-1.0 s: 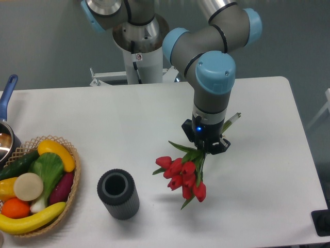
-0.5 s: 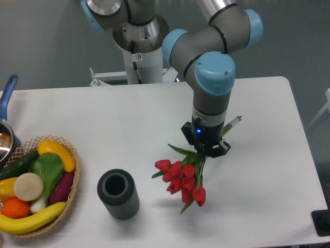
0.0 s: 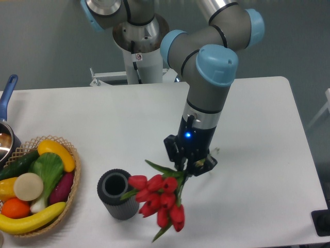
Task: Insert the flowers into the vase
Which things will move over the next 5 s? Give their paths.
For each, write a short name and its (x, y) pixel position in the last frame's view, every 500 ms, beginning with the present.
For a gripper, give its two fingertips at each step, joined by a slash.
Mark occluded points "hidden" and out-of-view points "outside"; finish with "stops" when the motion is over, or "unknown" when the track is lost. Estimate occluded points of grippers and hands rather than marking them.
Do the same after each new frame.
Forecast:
red tulip bouquet: (165, 193) (128, 192) (114, 175) (100, 161) (91, 163) (91, 172) (93, 181) (95, 188) stops
gripper: (183, 178)/(183, 178) (146, 181)/(146, 181) (132, 174)/(132, 174) (114, 164)/(114, 164) (102, 166)/(102, 166) (104, 175)/(103, 175) (105, 179)/(104, 178) (107, 191)/(105, 187) (112, 192)/(104, 180) (127, 195)/(106, 167) (161, 184)/(136, 159)

